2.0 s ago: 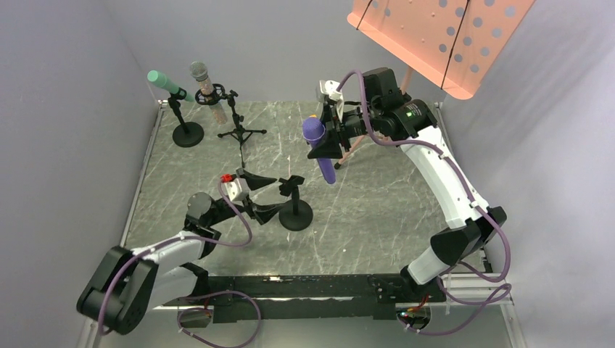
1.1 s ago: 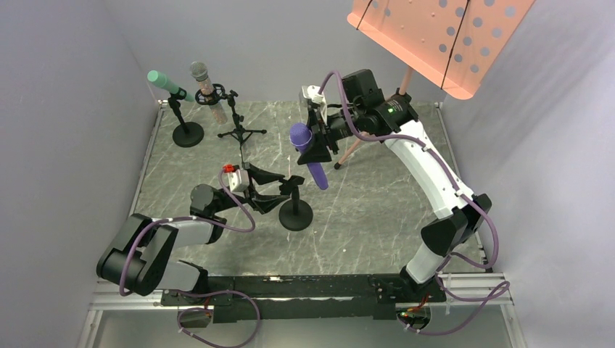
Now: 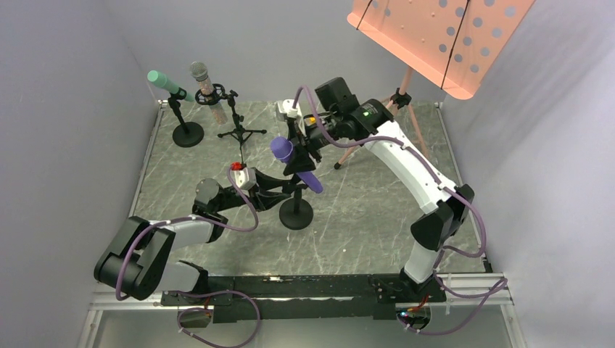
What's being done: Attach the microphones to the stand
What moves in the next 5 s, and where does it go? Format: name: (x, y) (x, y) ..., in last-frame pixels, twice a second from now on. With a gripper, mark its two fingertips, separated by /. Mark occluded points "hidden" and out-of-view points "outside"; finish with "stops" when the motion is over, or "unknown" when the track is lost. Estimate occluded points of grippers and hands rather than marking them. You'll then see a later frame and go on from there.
purple microphone: (295, 163) (303, 176) (301, 174) (295, 167) (300, 174) (296, 168) (295, 175) (293, 177) stops
robot's right gripper: (283, 173)/(281, 161) (286, 190)/(284, 179) (286, 188)/(282, 177) (279, 180)/(275, 168) (282, 190)/(278, 179) (275, 182)/(271, 171) (275, 187)/(271, 177) (271, 187)/(269, 176) (271, 186)/(271, 174) (275, 199)/(274, 176) (300, 188)/(295, 158)

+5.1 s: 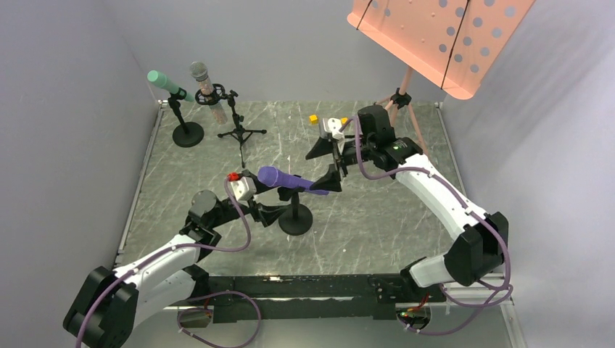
purple microphone: (291, 181) (290, 180) (289, 178) (289, 178) (290, 178) (291, 178) (291, 179) (293, 150) (295, 120) (297, 100) (297, 99)
black round-base microphone stand: (295, 211) (295, 211) (296, 210) (295, 210) (295, 209) (294, 209) (294, 208) (295, 181) (297, 153) (299, 134) (299, 133)
robot's left gripper: (281, 184)/(291, 206) (282, 190)/(289, 204) (288, 195)/(291, 200) (289, 196)/(292, 202) (277, 196)/(287, 216) (262, 196)/(279, 216) (252, 202)/(271, 217) (246, 203)/(267, 214) (241, 204)/(263, 214) (239, 196)/(261, 208) (232, 187)/(256, 201)
robot's right gripper: (309, 188)/(305, 159) (312, 201)/(308, 180) (309, 198)/(307, 189) (307, 200)/(306, 190) (313, 205)/(310, 178) (297, 202)/(294, 174) (291, 194)/(290, 181) (278, 158)/(279, 146) (289, 112)/(294, 103) (293, 117)/(308, 97) (315, 131)/(331, 105)

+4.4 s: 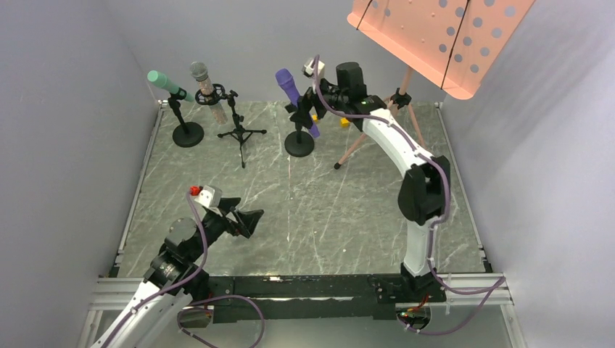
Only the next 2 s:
robot's left gripper: (240, 199)/(262, 209) (235, 187)/(258, 202) (217, 176)/(245, 186) (211, 187)/(240, 198) (213, 190)/(241, 200)
robot's right gripper: (290, 118)/(303, 99) (309, 122)/(326, 98) (372, 167)/(397, 142) (400, 167)/(432, 167) (405, 171)/(436, 173)

